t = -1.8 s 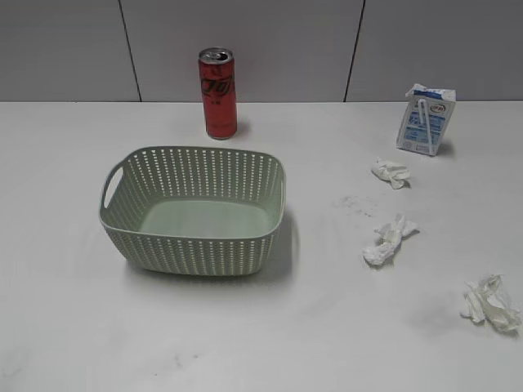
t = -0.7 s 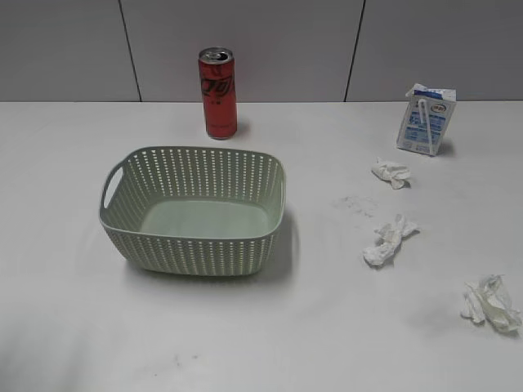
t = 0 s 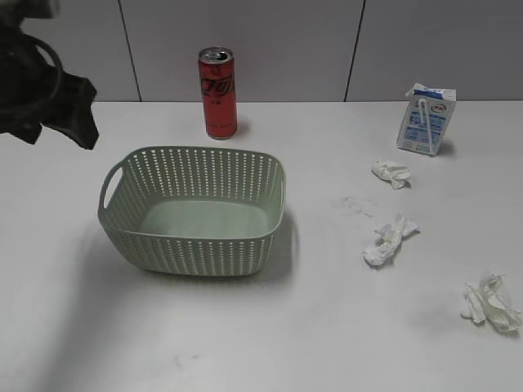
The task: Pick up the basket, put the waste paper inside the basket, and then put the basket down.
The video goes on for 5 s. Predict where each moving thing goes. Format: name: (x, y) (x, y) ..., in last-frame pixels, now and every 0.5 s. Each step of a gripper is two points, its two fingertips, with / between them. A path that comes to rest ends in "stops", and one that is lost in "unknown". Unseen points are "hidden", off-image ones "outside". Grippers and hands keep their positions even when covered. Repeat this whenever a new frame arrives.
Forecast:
green perforated plastic basket: (193, 211) (193, 211) (191, 212) (189, 213) (186, 214) (184, 215) (182, 216) (180, 217) (178, 218) (176, 219) (174, 220)
large crumpled white tissue: (491, 304) (491, 304) (486, 297) (482, 291) (477, 284) (473, 278) (468, 271) (463, 265) (459, 258) (454, 252) (449, 246)
robot's left gripper: (35, 132)/(85, 143) (90, 184)/(134, 194) (113, 203)/(141, 208) (121, 212)/(121, 212) (110, 195)/(110, 195) (87, 215)/(87, 215) (87, 213)/(87, 213) (86, 214)/(87, 214) (86, 214)/(86, 214) (85, 216)/(85, 216) (83, 217)/(83, 217)
robot's right gripper: outside outside outside outside outside outside outside (463, 294)/(510, 294) (466, 317)/(498, 317) (471, 265)/(520, 264) outside

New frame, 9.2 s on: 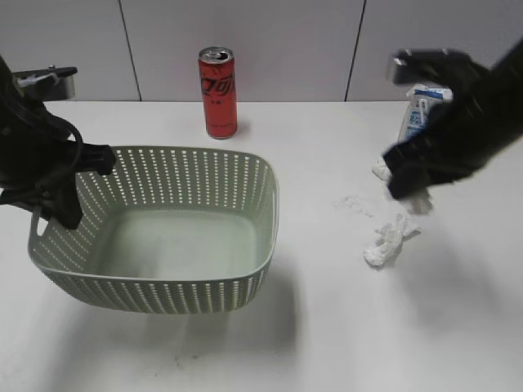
green perforated plastic basket: (156, 229) (156, 233) (159, 233) (162, 225) (163, 222) (164, 223) (167, 223) (172, 217) (174, 212) (176, 216) (177, 220)
large crumpled white tissue: (411, 192) (190, 128) (150, 238) (149, 252) (149, 258) (149, 259) (151, 259) (152, 256) (154, 252) (155, 255) (156, 259)
long twisted white tissue: (390, 241) (390, 241) (390, 241) (390, 241) (390, 244) (343, 187) (243, 126) (188, 220) (179, 235) (180, 238) (181, 242)
small crumpled white tissue: (391, 173) (391, 173) (391, 173) hidden hidden hidden (391, 173) (391, 173) (391, 173) (388, 166) (385, 157)
robot's left gripper: (72, 223)/(72, 223) (71, 228)/(72, 228) (73, 228)/(74, 228) (79, 221)/(79, 221) (81, 219)/(81, 219) (80, 221)/(80, 221) (82, 222)/(83, 222) (88, 220)/(88, 220) (91, 215)/(92, 215) (93, 212)/(94, 212) (95, 221)/(96, 221)
robot's right gripper: (403, 201)/(404, 201) (170, 124)/(173, 122) (215, 120)/(259, 94) (374, 205)/(421, 202) (359, 250)/(403, 252) (358, 211)/(359, 211) (182, 109)/(183, 108) (183, 120)/(216, 78) (358, 110)/(392, 114) (382, 182)/(414, 178) (397, 171)/(398, 171)

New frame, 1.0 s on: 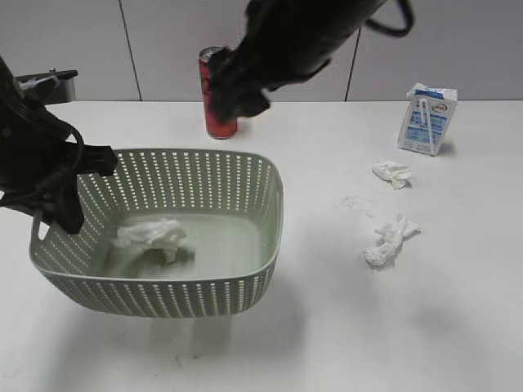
green perforated plastic basket: (159, 233) (162, 225) (163, 222) (164, 223) (167, 223) (172, 217) (174, 212) (176, 216) (177, 220) (178, 224) (176, 225)
large crumpled white tissue: (150, 238) (149, 252) (149, 258) (149, 259) (151, 259) (152, 256) (154, 252) (155, 255) (156, 259) stops
long twisted white tissue: (390, 241) (390, 241) (390, 244) (343, 187) (243, 126) (188, 220) (179, 235) (180, 238) (181, 242) (181, 245) (180, 246)
small crumpled white tissue: (391, 173) hidden hidden hidden (391, 173) (391, 173) (391, 173) (388, 166) (385, 157) (383, 151) (383, 152)
robot's left gripper: (73, 228)/(74, 228) (79, 221)/(79, 221) (81, 219)/(81, 219) (80, 221)/(80, 221) (82, 222)/(83, 222) (88, 220)/(88, 220) (91, 215)/(92, 215) (93, 212)/(94, 212) (95, 221)/(96, 221) (96, 227)/(97, 227) (94, 228)/(94, 228)
robot's right gripper: (215, 120)/(259, 94) (374, 205)/(421, 202) (359, 250)/(403, 252) (358, 211)/(359, 211) (182, 109)/(183, 108) (183, 120)/(216, 78) (358, 110)/(392, 114) (382, 182)/(414, 178) (397, 171)/(398, 171) (404, 117)/(404, 117) (359, 135)/(386, 129)

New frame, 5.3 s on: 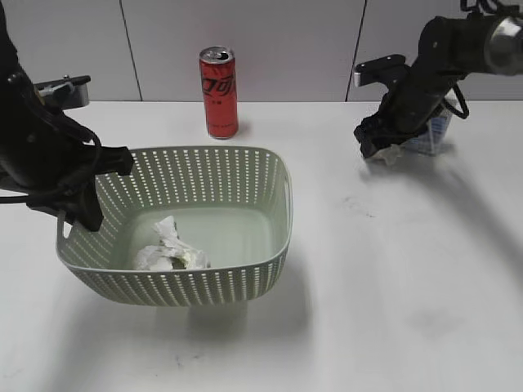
green perforated plastic basket: (176, 225) (175, 225) (175, 226) (170, 231) (169, 232) (179, 226) (191, 219) (204, 212) (204, 213) (201, 213) (199, 212)
large crumpled white tissue: (154, 262) (153, 262) (152, 263) (147, 266) (145, 267) (155, 260) (168, 252) (181, 243) (181, 243) (179, 241) (177, 240)
long twisted white tissue: (180, 247) (179, 247) (178, 247) (174, 251) (172, 252) (180, 246) (191, 238) (201, 230) (201, 230) (198, 229) (195, 229)
small crumpled white tissue: (383, 153) (360, 109) (331, 51) (222, 148) (194, 214) (201, 223) (209, 218) (218, 213) (217, 214) (215, 214) (212, 214)
robot's left gripper: (95, 226)/(95, 226) (96, 224)/(97, 224) (94, 227)/(95, 227) (88, 229)/(89, 229) (88, 230)/(88, 230) (88, 229)/(88, 229) (94, 229)/(94, 229) (129, 216)/(129, 216) (133, 219)/(133, 219) (130, 212)/(131, 212) (96, 202)/(149, 203)
robot's right gripper: (365, 152)/(389, 144) (376, 158)/(378, 158) (336, 65)/(336, 65) (208, 160)/(209, 159) (208, 197)/(257, 170) (459, 93)/(510, 85) outside outside outside stops

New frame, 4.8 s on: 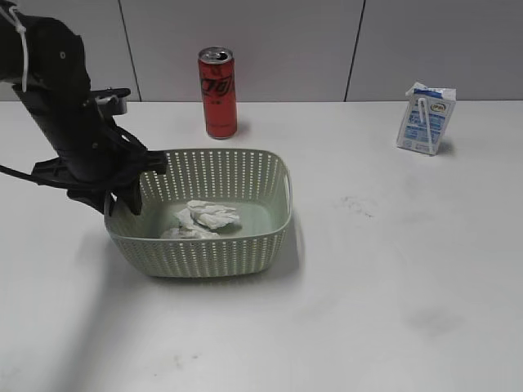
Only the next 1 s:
robot's left gripper: (118, 211)/(139, 211) (65, 135)/(123, 138) outside

